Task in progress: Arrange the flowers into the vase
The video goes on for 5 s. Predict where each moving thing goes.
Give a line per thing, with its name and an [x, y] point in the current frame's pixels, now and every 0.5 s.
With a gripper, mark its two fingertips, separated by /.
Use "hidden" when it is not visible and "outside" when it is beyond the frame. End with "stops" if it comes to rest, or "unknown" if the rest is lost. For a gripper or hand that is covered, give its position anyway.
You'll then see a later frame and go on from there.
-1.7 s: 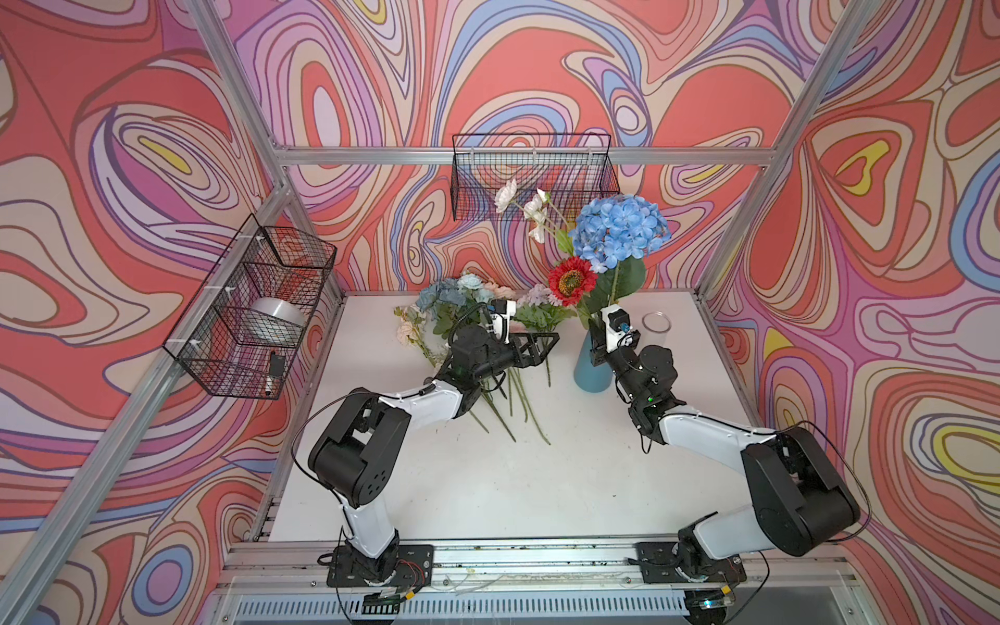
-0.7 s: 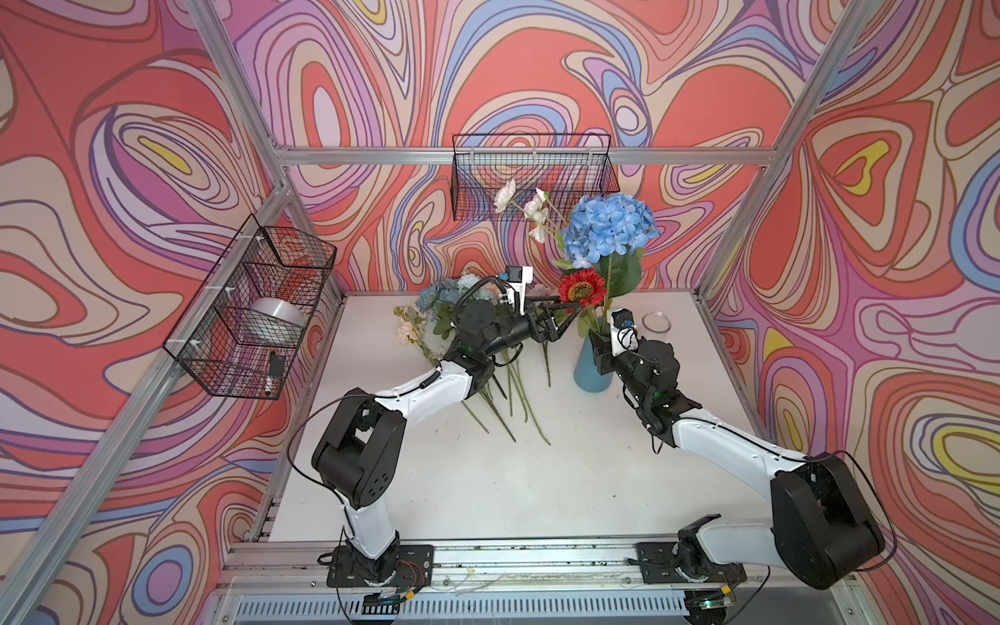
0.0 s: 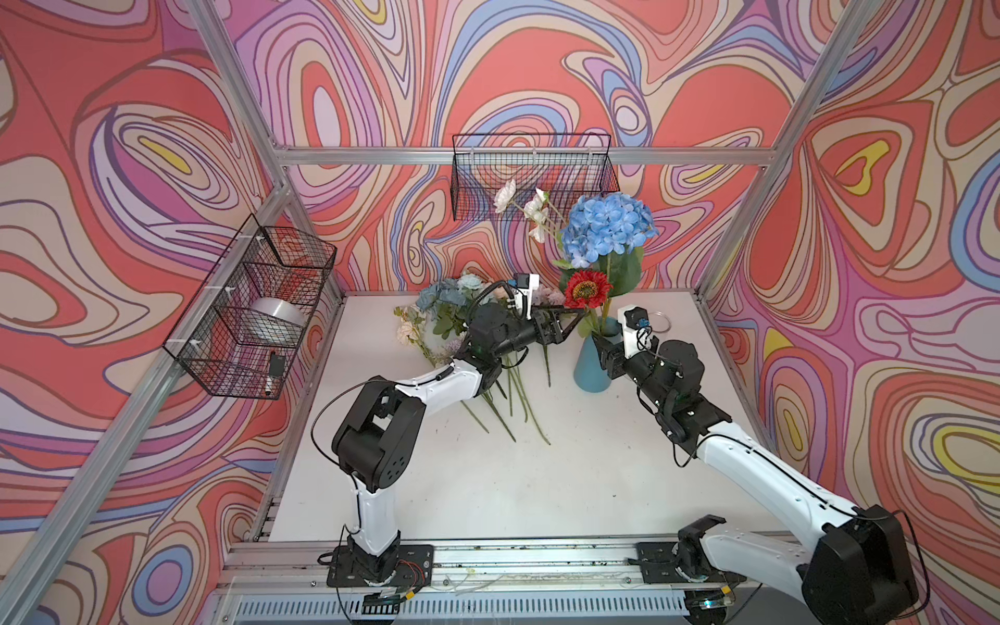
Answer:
pink, white and lilac bouquet: [470, 366] [470, 366] [470, 366] [470, 366] [470, 361] [466, 341] [463, 320] [488, 295] [552, 278] [668, 273] [705, 249]
robot's left gripper: [566, 308]/[585, 312] [508, 340]/[526, 336] [435, 349]/[454, 336] [418, 367]/[441, 351] [417, 371]/[440, 354] [417, 371]/[440, 354] [415, 370]/[438, 353] [426, 370]/[447, 354] [486, 350]/[511, 346] [542, 321]/[568, 327] [556, 315]/[580, 323]
robot's right gripper: [593, 333]/[615, 323] [536, 370]/[552, 356] [484, 395]/[500, 385] [485, 401]/[499, 395] [486, 407]/[495, 403] [486, 404]/[488, 403] [478, 369]/[480, 368] [489, 340]/[491, 338] [553, 316]/[556, 315] [639, 311]/[641, 311] [651, 281]/[654, 281]

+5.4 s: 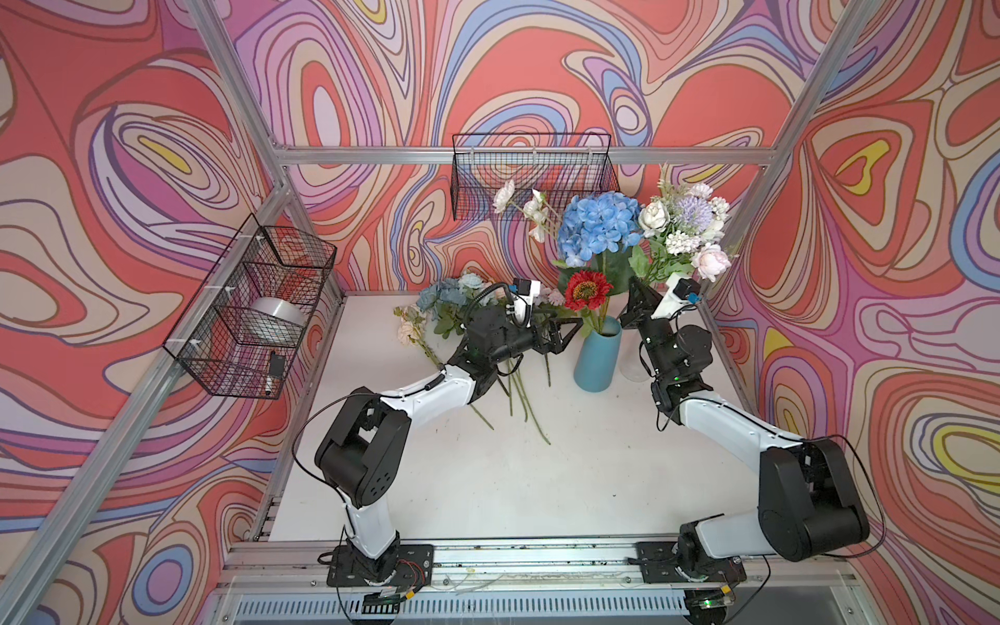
pink, white and lilac bouquet: [681, 239] [668, 253] [659, 267] [658, 277] [658, 274] [656, 272] [656, 272] [656, 272] [653, 268] [650, 264] [640, 266]
robot's right gripper: [633, 279]/[635, 279] [622, 296]/[624, 296] [615, 306]/[617, 306] [610, 313]/[622, 312] [609, 301]/[637, 299] [621, 293]/[637, 293] [618, 304]/[643, 304] [630, 308]/[648, 317] [623, 305]/[631, 312] [624, 296]/[625, 296] [614, 308]/[615, 308]

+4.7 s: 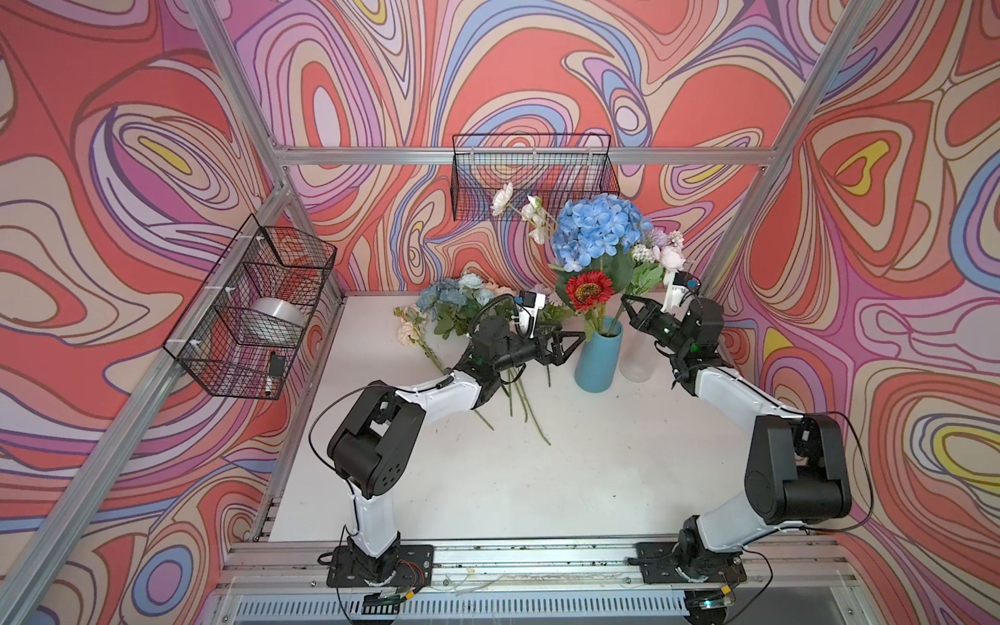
peach peony stem: [425, 347] [425, 347] [425, 347] [425, 347] [425, 347] [425, 347] [428, 349] [443, 359] [457, 369] [469, 376] [473, 376]
robot's left gripper: [564, 326]/[586, 336] [563, 326]/[585, 336] [557, 327]/[580, 337] [523, 335]/[546, 337] [440, 351]/[464, 338] [398, 390]/[418, 366] [401, 389]/[421, 366] [406, 381]/[424, 360] stops
robot's right gripper: [624, 297]/[624, 297] [610, 310]/[611, 310] [609, 324]/[622, 324] [607, 347]/[620, 346] [509, 400]/[521, 395] [453, 393]/[465, 387] [454, 384]/[455, 383] [497, 415]/[498, 414] [477, 395]/[487, 387] stops

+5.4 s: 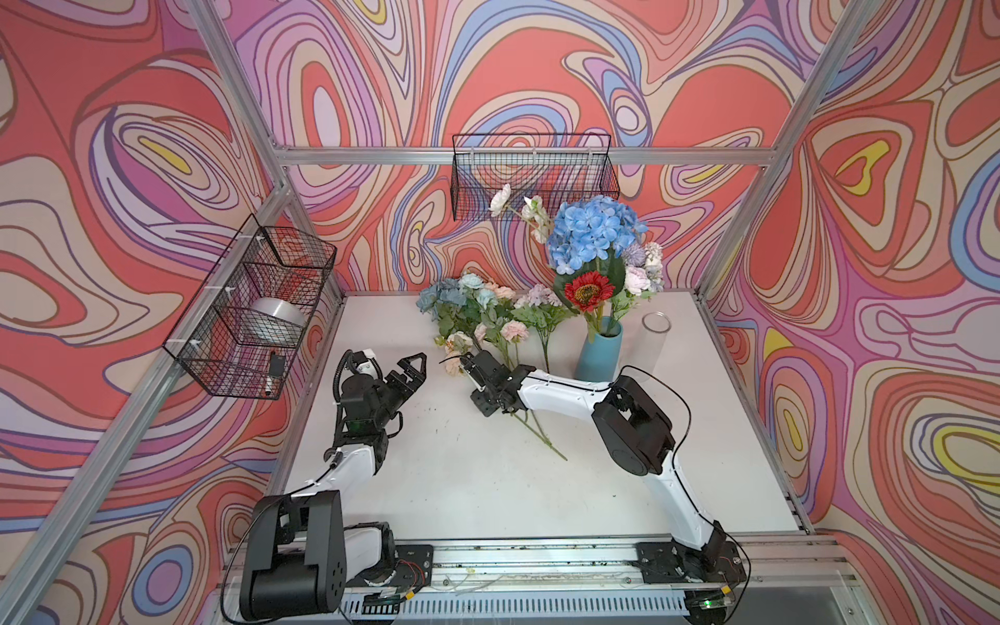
peach peony stem: [475, 375] [474, 375] [473, 374] [470, 358] [464, 332] [458, 306] [543, 229] [651, 178] [689, 174] [670, 203] [648, 249]
robot's left gripper: [406, 375]/[424, 355] [406, 375]/[425, 355] [407, 375]/[426, 356] [407, 375]/[426, 355] [406, 373]/[425, 354] [414, 371]/[434, 353] [458, 353]/[482, 346] [469, 350]/[496, 346] [445, 349]/[475, 341] [403, 382]/[426, 361] [407, 380]/[430, 360]
robot's right gripper: [481, 399]/[491, 390] [477, 381]/[487, 373] [480, 391]/[490, 383] [484, 393]/[490, 388] [486, 394]/[487, 393] [477, 343]/[479, 341] [520, 291]/[522, 290] [631, 250]/[634, 250] [654, 228]/[657, 228] [630, 260]/[633, 260] [611, 301]/[613, 301]

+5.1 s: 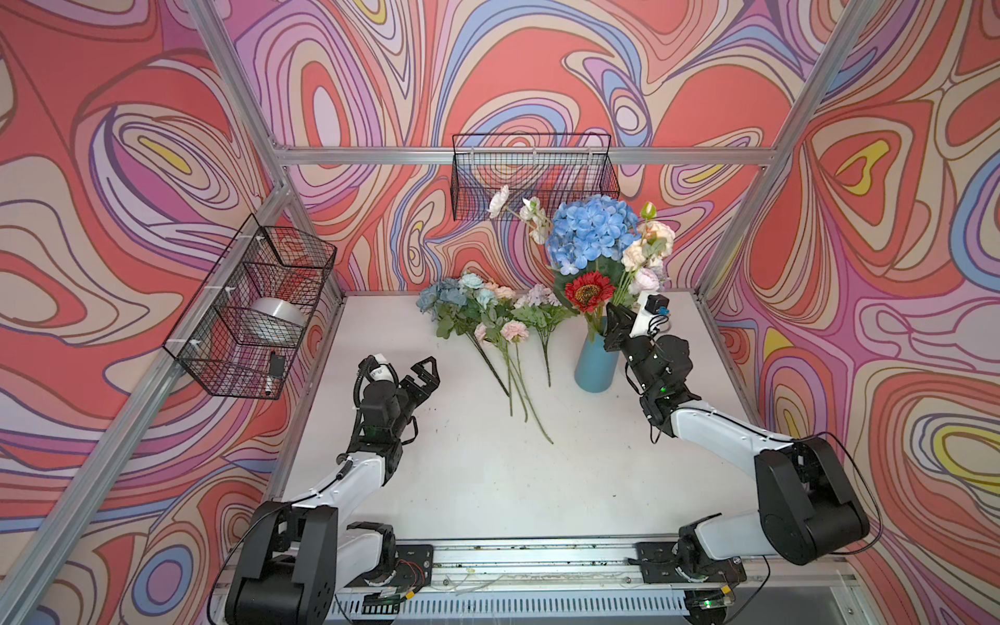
pale pink hydrangea bouquet: [542, 314] [542, 314] [542, 314] [542, 314] [542, 314] [541, 314] [529, 309] [502, 294] [534, 299] [592, 294] [635, 288]
robot's left gripper: [410, 379]/[433, 359] [419, 370]/[438, 350] [422, 361]/[440, 343] [408, 373]/[429, 353] [408, 374]/[430, 355] [411, 374]/[433, 356] [412, 373]/[434, 355] [421, 369]/[440, 352] [460, 348]/[483, 342] [524, 344]/[548, 353] [546, 336]/[568, 345]
robot's right gripper: [608, 304]/[613, 304] [608, 321]/[627, 321] [529, 388]/[545, 382] [505, 379]/[521, 374] [533, 351]/[549, 349] [538, 347]/[550, 345] [538, 345]/[540, 344] [508, 322]/[510, 321] [541, 339]/[543, 337] [607, 327]/[609, 326] [629, 320]/[632, 319]

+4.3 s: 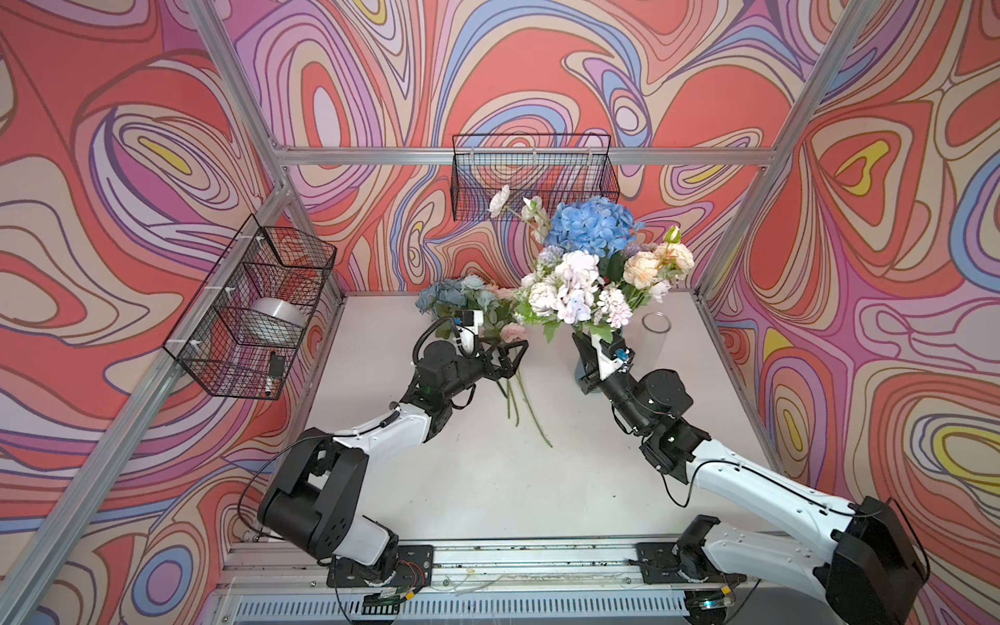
pale pink hydrangea bouquet: [575, 297] [618, 290] [646, 281] [641, 271] [628, 272] [626, 286] [629, 297] [627, 295] [621, 303] [620, 315] [620, 320]
robot's left gripper: [502, 338]/[528, 344] [541, 340]/[563, 349] [551, 334]/[572, 344] [555, 333]/[576, 342] [561, 335]/[581, 345] [572, 341]/[593, 355] [584, 339]/[606, 355] [585, 338]/[607, 354] [585, 338]/[607, 355] [584, 342]/[606, 358] [581, 347]/[603, 363]
robot's right gripper: [574, 334]/[576, 332] [631, 323]/[634, 322] [627, 306]/[630, 306] [617, 295]/[619, 294] [606, 295]/[608, 294] [605, 311]/[607, 310] [601, 326]/[611, 323] [610, 314]/[630, 308] [615, 322]/[618, 322] [614, 334]/[616, 334] [603, 343]/[622, 339]

